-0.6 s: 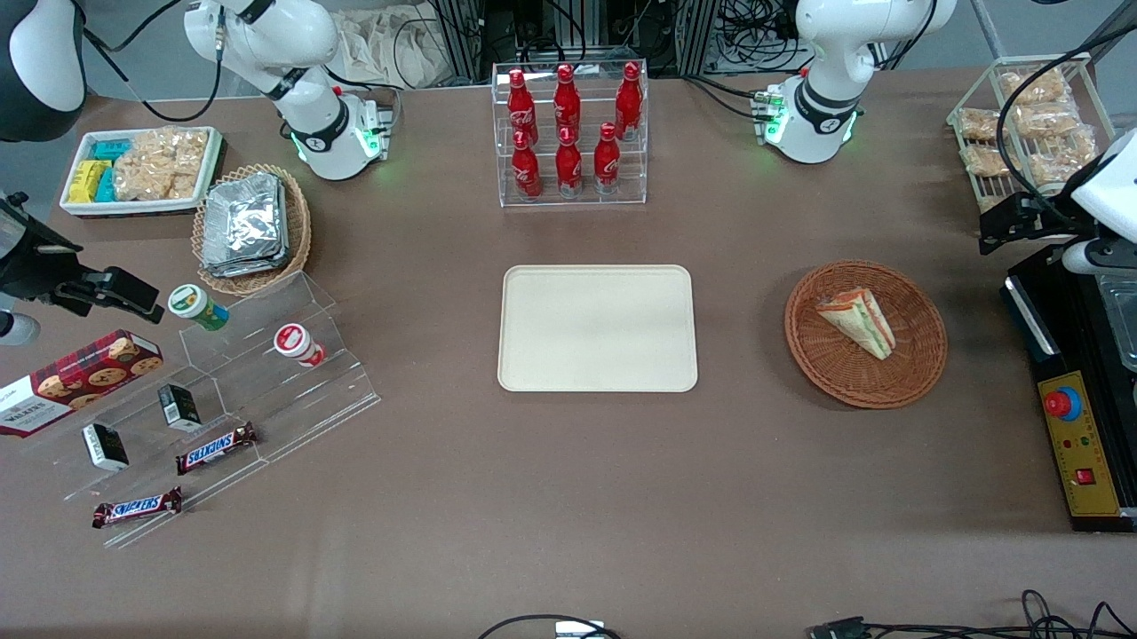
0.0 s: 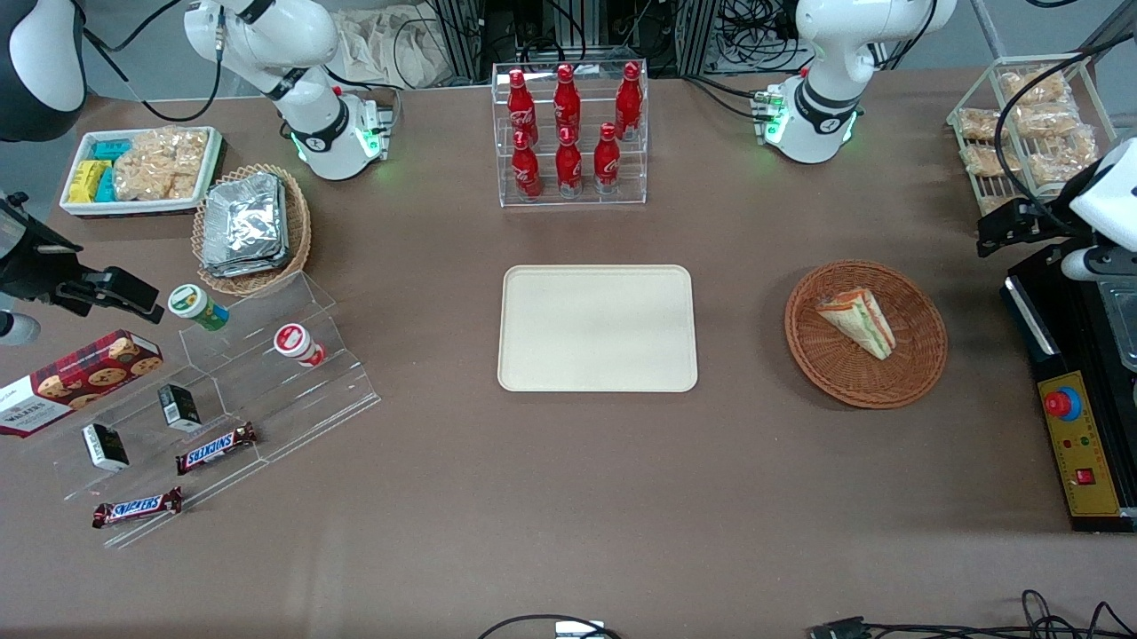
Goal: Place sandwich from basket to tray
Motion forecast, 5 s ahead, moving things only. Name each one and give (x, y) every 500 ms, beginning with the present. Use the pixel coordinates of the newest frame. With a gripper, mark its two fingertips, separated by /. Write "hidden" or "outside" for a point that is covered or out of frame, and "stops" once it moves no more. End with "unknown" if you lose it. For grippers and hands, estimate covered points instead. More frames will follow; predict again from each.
wrapped triangular sandwich: (860, 321) (860, 321) (860, 321) (860, 321) (860, 321) (860, 321) (861, 321) (852, 320) (841, 318) (830, 316) (749, 314)
gripper: (981, 252)/(1057, 254) (941, 282)/(1005, 271) (903, 296)/(954, 276) (876, 305)/(918, 282) (862, 314)/(898, 289) (848, 322)/(881, 298) (846, 319)/(871, 302) (851, 317)/(863, 310) (875, 297)/(885, 295) (831, 292)/(843, 294) (740, 287)/(751, 288)

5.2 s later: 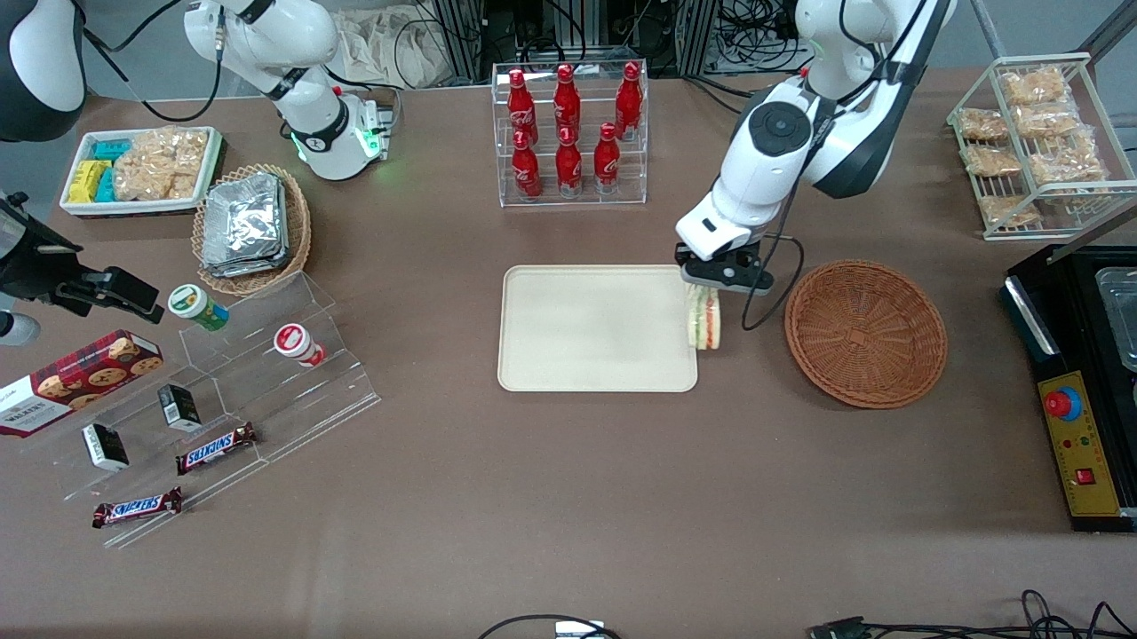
wrapped triangular sandwich: (704, 316) (673, 324) (655, 323) (652, 323) (654, 323) (654, 321) stops
gripper: (699, 287)/(710, 289) (667, 291)/(676, 293) (651, 290)/(660, 292) (648, 295)/(657, 297) (646, 297)/(664, 300) (638, 308)/(686, 311) (677, 347)/(730, 341) (747, 374)/(802, 358) (776, 382)/(832, 363) (845, 367)/(904, 350) (916, 311)/(982, 300)

